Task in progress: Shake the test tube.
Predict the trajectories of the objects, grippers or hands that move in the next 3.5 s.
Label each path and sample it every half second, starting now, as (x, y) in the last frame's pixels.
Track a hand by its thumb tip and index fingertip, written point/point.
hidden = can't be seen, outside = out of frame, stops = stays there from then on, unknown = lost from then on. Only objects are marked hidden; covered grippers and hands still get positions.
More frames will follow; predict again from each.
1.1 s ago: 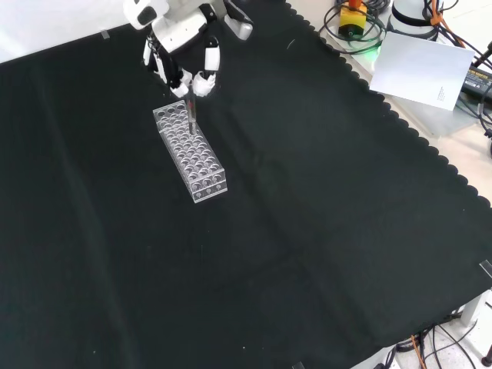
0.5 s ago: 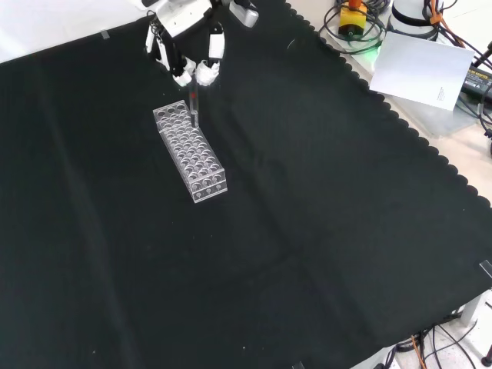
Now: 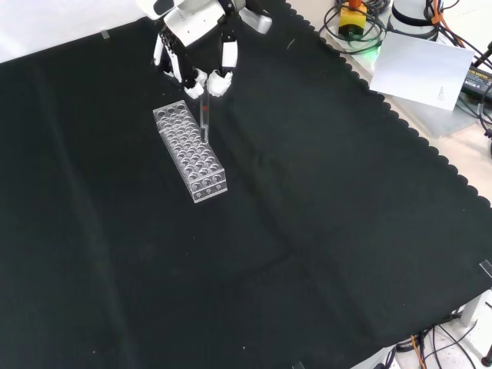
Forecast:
clear test tube: (204, 115) (195, 102) (185, 85) (177, 72) (186, 96) (189, 102) (180, 81) (177, 71)
white robot hand: (211, 88)/(198, 94) (201, 78)/(189, 82) (191, 62)/(178, 65) (183, 48)/(171, 50) (192, 73)/(180, 76) (195, 78)/(183, 83) (186, 60)/(174, 62) (182, 49)/(170, 51)

